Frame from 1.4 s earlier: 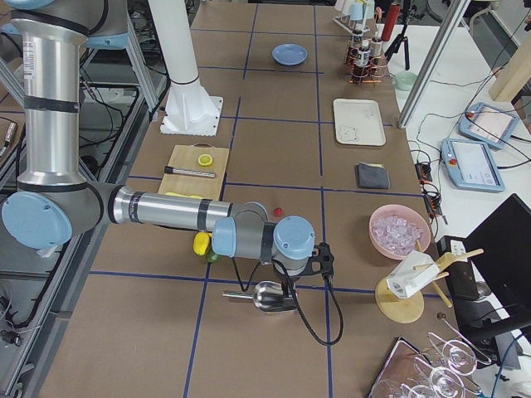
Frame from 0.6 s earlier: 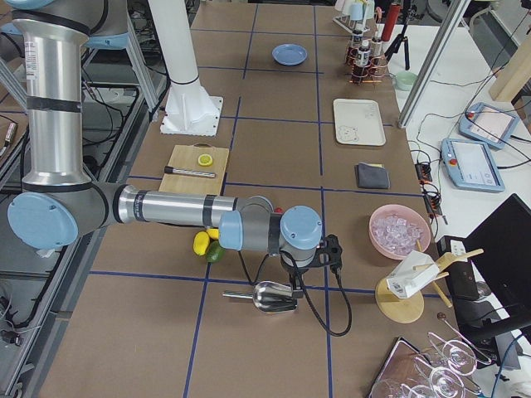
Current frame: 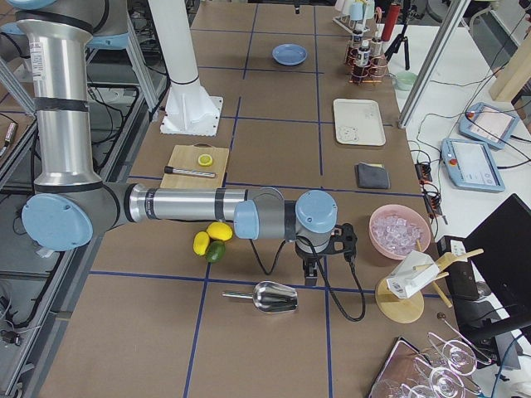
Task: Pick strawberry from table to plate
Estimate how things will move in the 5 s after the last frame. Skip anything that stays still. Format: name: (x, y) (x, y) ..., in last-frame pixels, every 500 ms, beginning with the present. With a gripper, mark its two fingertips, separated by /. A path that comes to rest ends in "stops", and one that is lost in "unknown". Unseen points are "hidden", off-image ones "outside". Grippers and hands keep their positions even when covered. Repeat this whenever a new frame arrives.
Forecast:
blue plate: (290, 55) (290, 55) (290, 55) (290, 55) (290, 55) (292, 52) (297, 46) (302, 40) (298, 61) (294, 82) (289, 100)
robot's left gripper: (296, 11)/(295, 17) (285, 28)/(285, 33) (286, 40)/(287, 44) (287, 45)/(288, 49) (286, 48)/(287, 51) (286, 50)/(286, 50) (282, 41)/(282, 41) (296, 35)/(296, 35) (298, 49)/(299, 50) (289, 73)/(290, 73) (276, 96)/(277, 96)
robot's right gripper: (307, 248)/(308, 278) (313, 242)/(313, 271) (315, 239)/(315, 268) (315, 238)/(315, 268) (315, 234)/(315, 263) (315, 233)/(315, 262) (314, 233)/(315, 263) (313, 216)/(313, 243) (303, 201)/(302, 225) (288, 200)/(288, 222) (279, 198)/(280, 219)

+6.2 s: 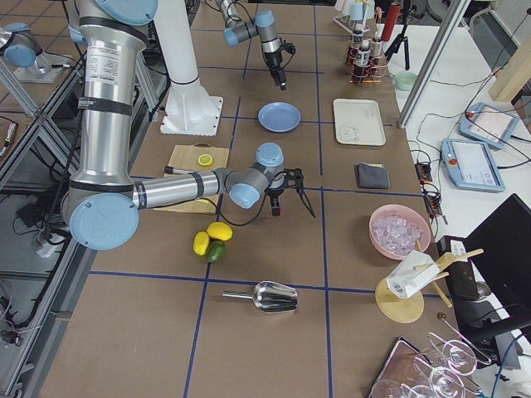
red strawberry: (278, 212) (278, 212) (278, 212) (278, 212) (278, 212) (279, 210) (285, 197) (286, 163) (286, 130) (287, 108) (285, 110)
robot's left gripper: (277, 87)/(282, 91) (285, 75)/(291, 80) (287, 73)/(294, 78) (287, 73)/(294, 78) (287, 73)/(294, 78) (287, 74)/(294, 78) (292, 67)/(299, 72) (301, 51)/(306, 58) (309, 29)/(310, 39) (315, 4)/(313, 15) outside/(314, 8)
robot's right gripper: (275, 193)/(277, 213) (272, 199)/(274, 218) (275, 204)/(276, 221) (277, 207)/(277, 221) (277, 205)/(278, 219) (277, 208)/(278, 216) (286, 192)/(286, 199) (300, 143)/(301, 150) (292, 111)/(292, 117) (282, 106)/(282, 111) (282, 108)/(282, 112)

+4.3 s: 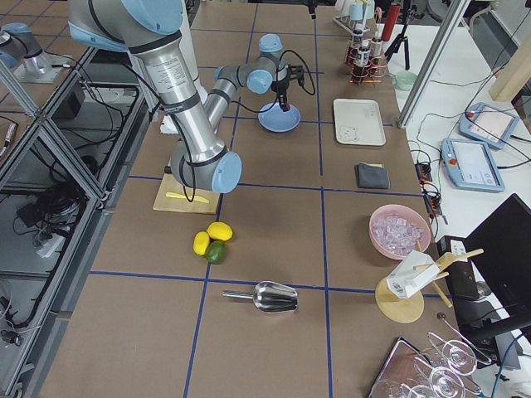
red strawberry: (287, 107) (286, 109) (285, 111) (284, 115) stops
robot's left gripper: (313, 11)/(312, 21) outside/(314, 9) outside/(313, 6) outside/(313, 5) outside/(313, 6) outside/(312, 5) outside outside/(304, 0) stops
robot's right gripper: (285, 106)/(285, 111) (280, 106)/(281, 111) (283, 111)/(284, 115) (282, 116)/(282, 120) (279, 111)/(281, 121) (288, 102)/(291, 114) (315, 123)/(322, 138) (325, 162)/(335, 182) (321, 219)/(329, 246) (311, 243)/(317, 273) (291, 265)/(297, 296)

